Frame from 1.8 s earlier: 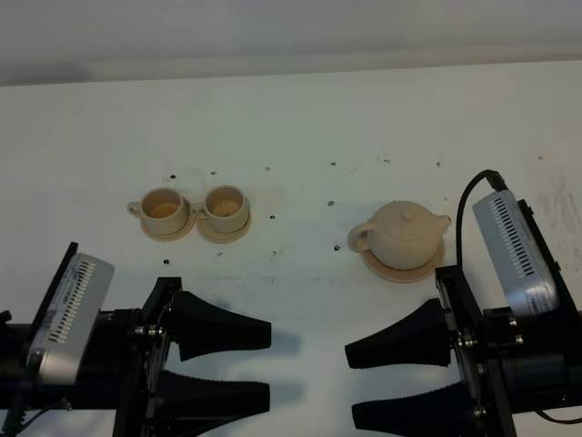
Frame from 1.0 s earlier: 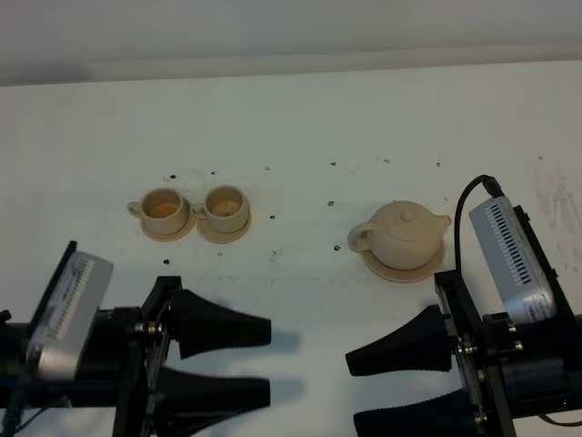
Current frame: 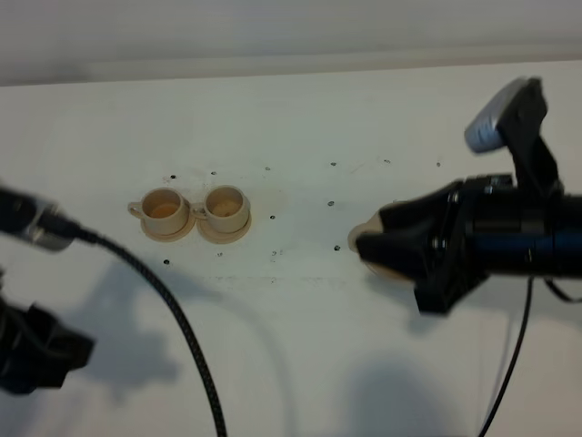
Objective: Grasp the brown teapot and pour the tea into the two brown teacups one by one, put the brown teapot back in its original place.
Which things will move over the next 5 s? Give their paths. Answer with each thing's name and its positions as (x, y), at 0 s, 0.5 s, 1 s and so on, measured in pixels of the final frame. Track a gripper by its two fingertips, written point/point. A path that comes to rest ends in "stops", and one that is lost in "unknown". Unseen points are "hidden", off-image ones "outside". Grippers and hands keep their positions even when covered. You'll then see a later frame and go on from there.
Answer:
left gripper: (94, 342)/(84, 362) (56, 388)/(45, 424) (17, 430)/(7, 435) outside outside outside outside outside outside outside outside
right gripper: (380, 217)/(357, 246) (385, 162)/(357, 187) (378, 132)/(350, 158) (373, 113)/(345, 140) (400, 98)/(370, 124) (439, 113)/(422, 136) (402, 168)/(389, 190) (358, 204)/(346, 232) (349, 217)/(338, 250) (347, 223)/(337, 259) (348, 227)/(338, 263)

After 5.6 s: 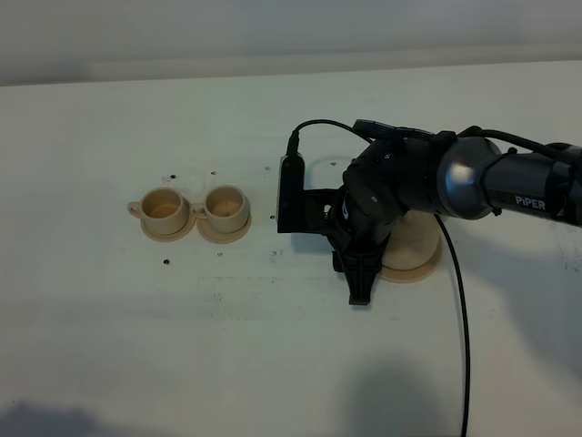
brown teapot: (401, 235) (397, 237) (394, 240) (392, 242) (391, 244) stops
large round brown saucer: (400, 247) (396, 250) (391, 252) (388, 254) stops
right gripper: (350, 233)/(340, 269) (364, 263)/(345, 282) (378, 292)/(350, 296) (385, 300)/(353, 300) (382, 280)/(353, 290) (381, 261)/(355, 281) (406, 262)/(380, 280) (428, 264)/(401, 280) (435, 267)/(410, 282) (436, 266)/(418, 280) (439, 267)/(423, 282)

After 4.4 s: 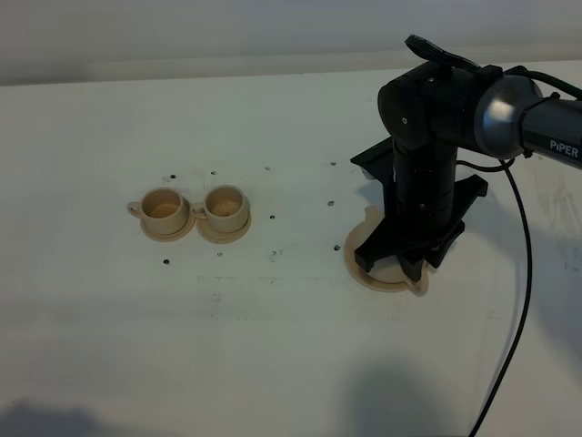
right gripper: (436, 266)/(416, 280) (438, 265)/(422, 281) (439, 271)/(426, 285) (437, 270)/(426, 281) (435, 269)/(425, 279) (434, 269)/(425, 279) (433, 269)/(424, 279) (434, 271)/(425, 280) (435, 273)/(427, 282) stops

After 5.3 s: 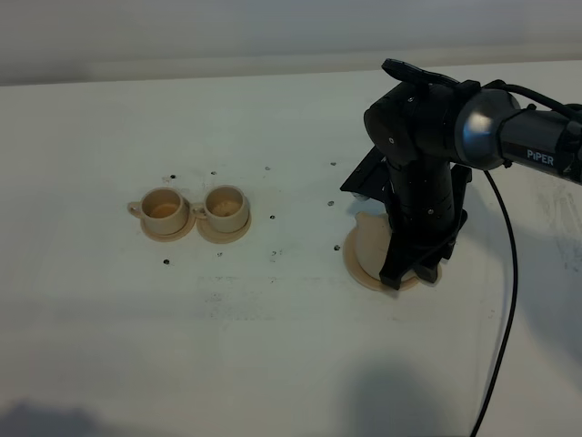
brown teapot: (393, 247) (393, 247) (393, 247) (394, 248) (359, 224) (322, 199) (262, 170) (212, 158) (183, 152) (188, 155) (193, 159)
right gripper: (438, 273)/(432, 281) (439, 269)/(433, 277) (440, 265)/(434, 274) (441, 261)/(436, 270) (405, 240)/(400, 249) (368, 219)/(362, 227) (309, 186)/(303, 194) (260, 164)/(256, 172) (230, 150)/(228, 160) (232, 151)/(232, 160) (235, 152)/(236, 161)

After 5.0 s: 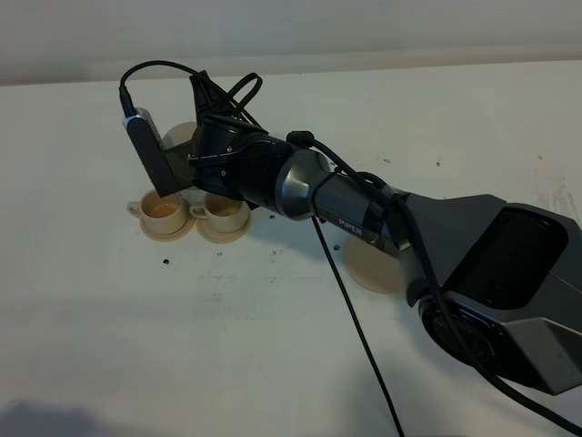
right gripper: (235, 152)/(236, 161) (234, 154)/(237, 162) (233, 154)/(238, 161) (230, 147)/(236, 153) (229, 143)/(235, 149) (229, 141)/(236, 147) (228, 141)/(235, 146) (225, 141)/(232, 145) (225, 141)/(232, 145) (225, 145)/(232, 150) (225, 154)/(231, 160)

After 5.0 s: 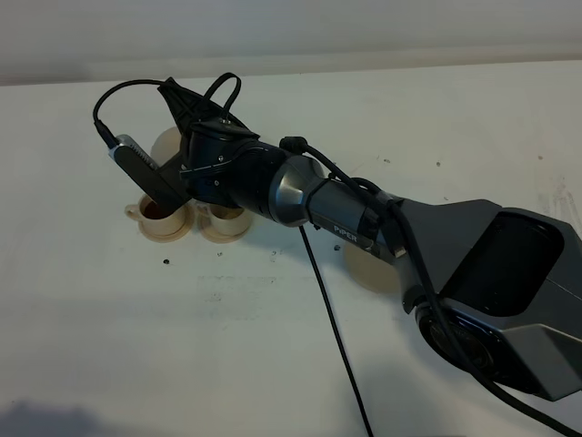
brown teapot: (185, 162) (182, 159) (176, 153) (185, 165) (164, 191) (161, 231) (161, 255) (192, 239) (233, 213) (274, 187) (275, 176)
right gripper: (225, 154)/(231, 160) (223, 152)/(228, 159) (221, 155)/(223, 164) (231, 175)/(227, 184) (211, 210)/(205, 219) (209, 248)/(203, 256) (209, 269)/(203, 278) (239, 251)/(234, 259) (280, 221)/(276, 230) (321, 191)/(317, 200) (321, 177)/(319, 186)

